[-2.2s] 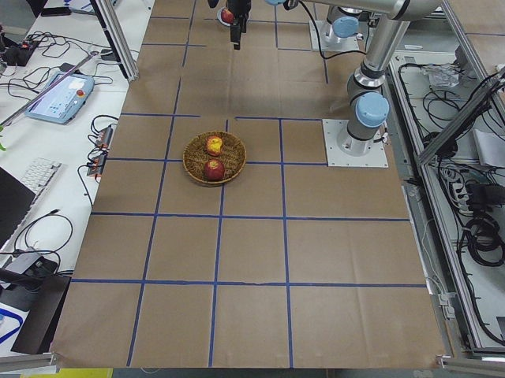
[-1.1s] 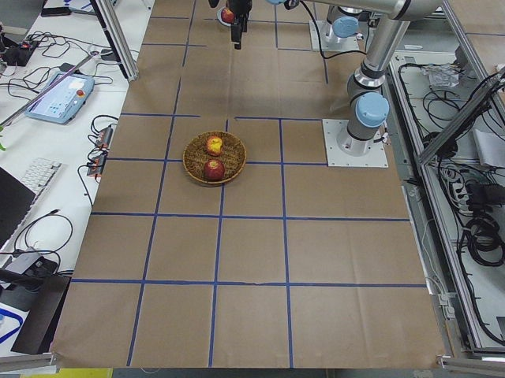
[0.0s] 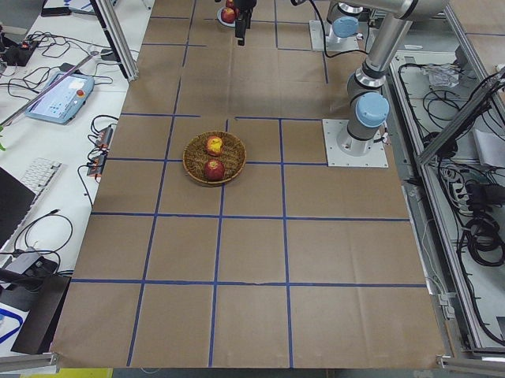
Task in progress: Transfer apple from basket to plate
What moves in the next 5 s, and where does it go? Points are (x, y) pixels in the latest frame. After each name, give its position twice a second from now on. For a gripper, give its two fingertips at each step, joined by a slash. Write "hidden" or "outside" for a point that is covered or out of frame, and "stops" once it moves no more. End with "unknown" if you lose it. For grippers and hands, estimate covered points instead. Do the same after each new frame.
yellow-red apple: (214, 145) (214, 145) (214, 145) (214, 145) (214, 145) (214, 145) (214, 145) (214, 144) (215, 143) (216, 119) (217, 91)
robot's left gripper: (242, 46)/(247, 30) (239, 61)/(246, 45) (236, 102)/(244, 86) (230, 118)/(239, 103) (222, 135)/(232, 120) (215, 147)/(225, 132) (213, 151)/(223, 136) (215, 153)/(224, 139) (215, 152)/(222, 142) (211, 129)/(217, 120) (219, 94)/(223, 85)

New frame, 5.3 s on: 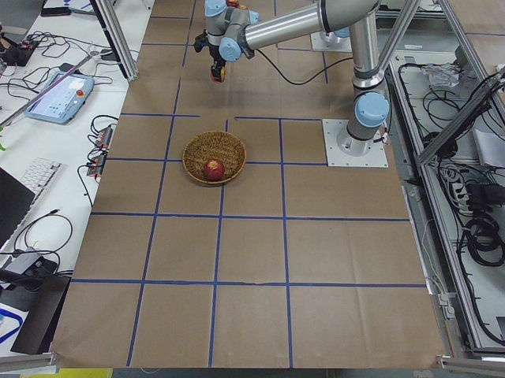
robot's left gripper: (220, 82)/(223, 74) (221, 74)/(225, 67) (226, 77)/(230, 71) (228, 79)/(232, 72) (224, 77)/(231, 65) (225, 59)/(231, 46) (239, 32)/(244, 19) (233, 36)/(238, 21) (232, 50)/(236, 34) (234, 52)/(237, 37) (234, 54)/(238, 39)
robot's right gripper: outside outside outside outside outside outside outside (242, 3)/outside (235, 34)/(236, 22) (231, 62)/(233, 50) (230, 77)/(231, 65)

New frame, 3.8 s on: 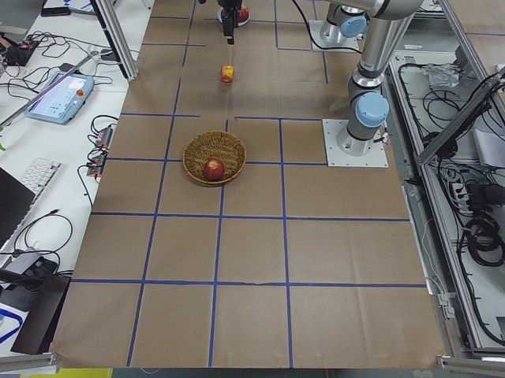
yellow-red apple: (227, 73) (227, 73) (227, 73) (227, 73) (225, 51) (222, 27) (220, 6) hidden hidden hidden hidden
robot's right gripper: (237, 19)/(238, 8) (233, 50)/(234, 38) (230, 72)/(231, 60) (230, 79)/(232, 67) (226, 71)/(227, 63) (221, 34)/(222, 27) (225, 3)/outside outside outside (239, 4)/outside (238, 3)/outside

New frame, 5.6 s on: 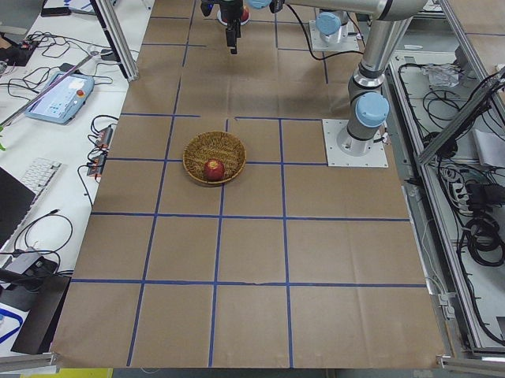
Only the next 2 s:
robot's right gripper: (238, 2)/outside outside outside outside outside

